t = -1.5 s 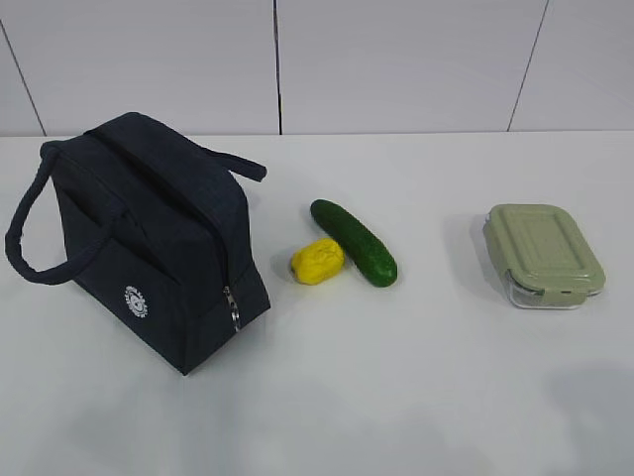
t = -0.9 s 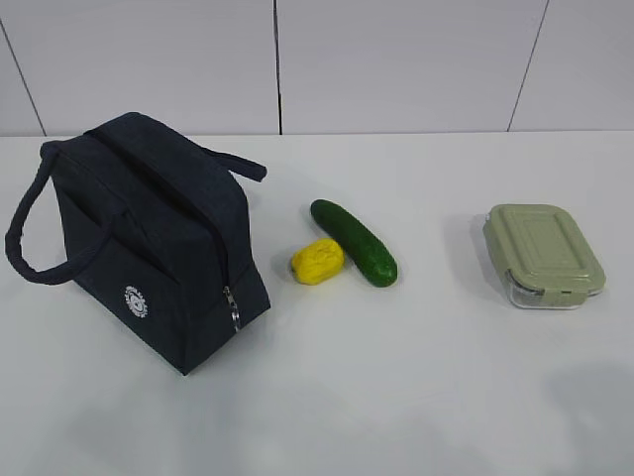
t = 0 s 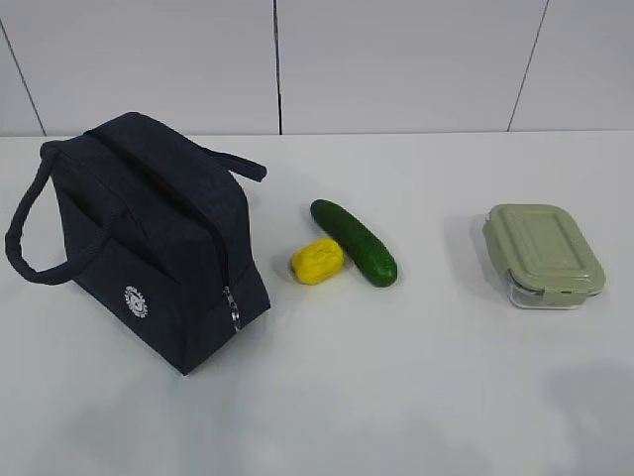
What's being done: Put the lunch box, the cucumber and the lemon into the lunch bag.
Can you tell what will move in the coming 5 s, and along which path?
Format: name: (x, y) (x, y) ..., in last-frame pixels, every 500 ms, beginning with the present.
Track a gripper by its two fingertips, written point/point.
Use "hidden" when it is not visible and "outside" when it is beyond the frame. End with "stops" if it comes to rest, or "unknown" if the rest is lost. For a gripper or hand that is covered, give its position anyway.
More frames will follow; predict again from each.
robot's right gripper: outside outside outside outside outside outside (623, 194)/outside (591, 149)/(622, 166) (598, 122)/(621, 142) (594, 155)/(614, 177) (619, 188)/outside

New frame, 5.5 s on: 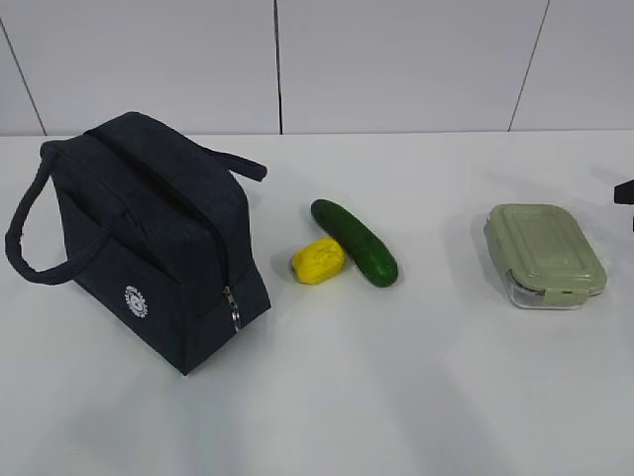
green-lidded glass lunch box: (544, 255) (544, 255) (544, 255) (544, 255) (544, 255) (544, 255) (544, 255) (531, 255) (529, 255) (528, 255) (523, 255)
robot's right gripper: (614, 197)/(630, 221) (592, 201)/(608, 223) (592, 200)/(608, 222) (577, 214)/(592, 236) (573, 227)/(589, 247) (558, 239)/(575, 259) (557, 239)/(574, 260) (546, 240)/(564, 262) (534, 239)/(553, 263) (533, 240)/(551, 263) (527, 242)/(545, 265)

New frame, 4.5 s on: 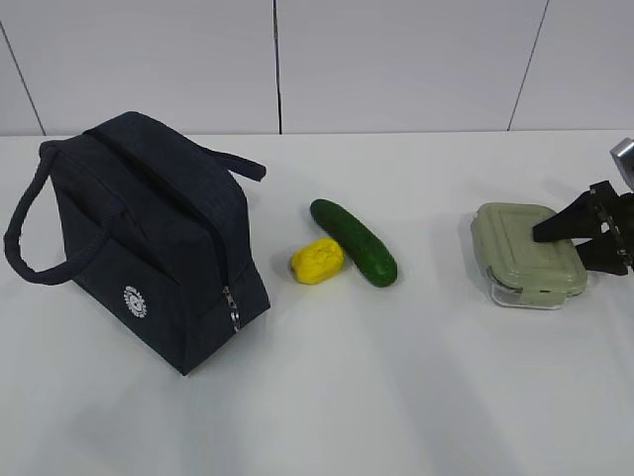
green-lidded glass lunch box: (528, 255) (523, 255) (518, 255) (510, 255) (509, 255) (506, 255) (506, 255) (506, 255) (506, 255) (506, 252) (509, 248)
robot's right gripper: (533, 240)/(551, 263) (528, 242)/(546, 265) (522, 244)/(540, 267) (523, 246)/(539, 266) (524, 246)/(538, 265) (524, 245)/(537, 263) (524, 245)/(537, 263) (524, 244)/(537, 262) (524, 244)/(536, 261) (522, 242)/(535, 260) (526, 237)/(540, 254)

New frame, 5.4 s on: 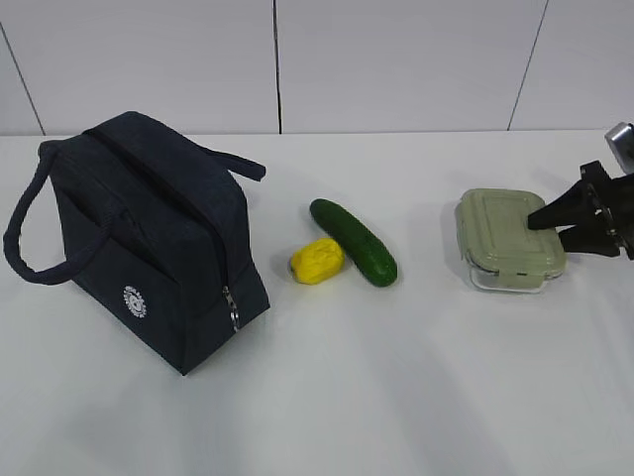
green-lidded glass lunch box: (510, 239) (494, 226) (496, 213) (498, 206) stops
robot's left gripper: outside outside outside (42, 174)/(64, 139) (66, 168)/(90, 139) (83, 194)/(107, 166) (126, 207)/(149, 179) (128, 203)/(153, 177) (112, 201)/(138, 177) (107, 192)/(131, 166) (118, 180)/(120, 178)
robot's right gripper: (527, 227)/(541, 245) (511, 214)/(525, 232) (513, 201)/(527, 220) (514, 192)/(528, 211) stops

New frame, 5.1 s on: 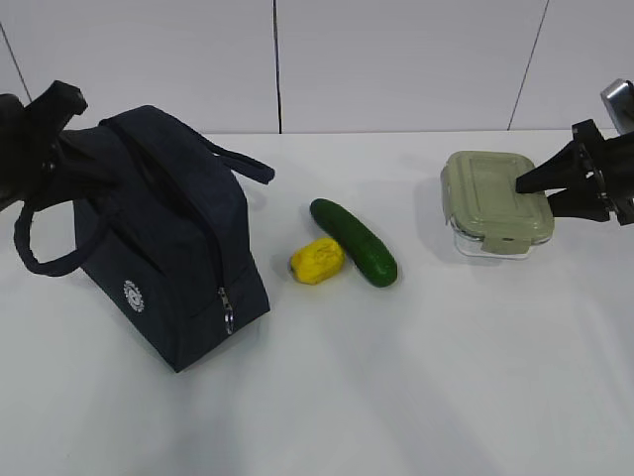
navy lunch bag: (164, 235) (176, 244) (192, 257) (198, 254) (201, 253) (200, 253) (196, 256) (187, 265) (199, 262) (192, 257) (186, 258)
green-lidded glass lunch box: (497, 204) (499, 187) (461, 172) (399, 127) (323, 113) (266, 125) (266, 163) (245, 208) (237, 218) (222, 215) (204, 220)
robot's left gripper: (117, 179)/(118, 178) (127, 192)/(128, 191) (140, 205)/(140, 204) (159, 188)/(159, 188) (164, 177)/(164, 177) (166, 172)/(166, 172) (170, 167)/(170, 166) (171, 164)/(171, 164) (200, 180)/(200, 180) (212, 159)/(212, 159) (212, 159)/(212, 159)
robot's right gripper: (513, 190)/(527, 208) (516, 177)/(530, 196) (479, 158)/(493, 180) (421, 127)/(435, 150) (345, 87)/(361, 112) (289, 103)/(308, 129) (287, 136)/(309, 157) (262, 184)/(286, 201) (241, 210)/(267, 224) (230, 199)/(255, 211) (196, 224)/(222, 236)

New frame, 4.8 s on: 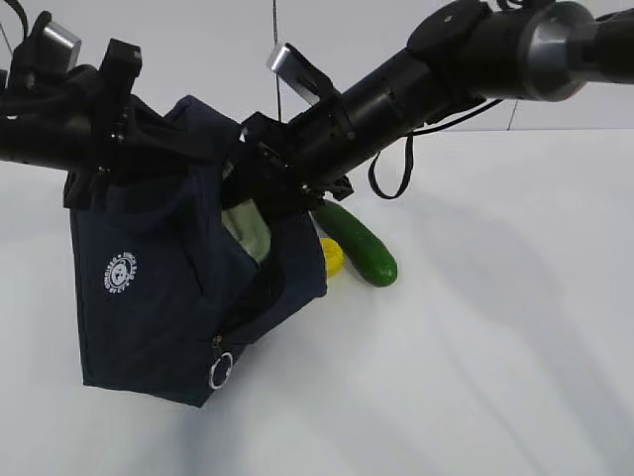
navy lunch bag: (188, 256) (184, 261) (182, 266) (184, 272) stops
green-lidded glass lunch box: (208, 216) (199, 224) (194, 243) (197, 282) (198, 296) stops
robot's left gripper: (212, 159)/(212, 159) (211, 161)/(211, 161) (204, 167)/(204, 167) (206, 174)/(206, 174) (206, 176)/(206, 176) (203, 184)/(203, 184) stops
robot's right gripper: (218, 204)/(243, 216) (197, 227)/(222, 237) (198, 229)/(225, 239) (194, 228)/(222, 239) (228, 188)/(255, 196) (331, 163)/(359, 156) (348, 216)/(373, 207) (337, 222)/(369, 210) (333, 226)/(365, 213) (331, 243)/(363, 230) (334, 241)/(359, 231)

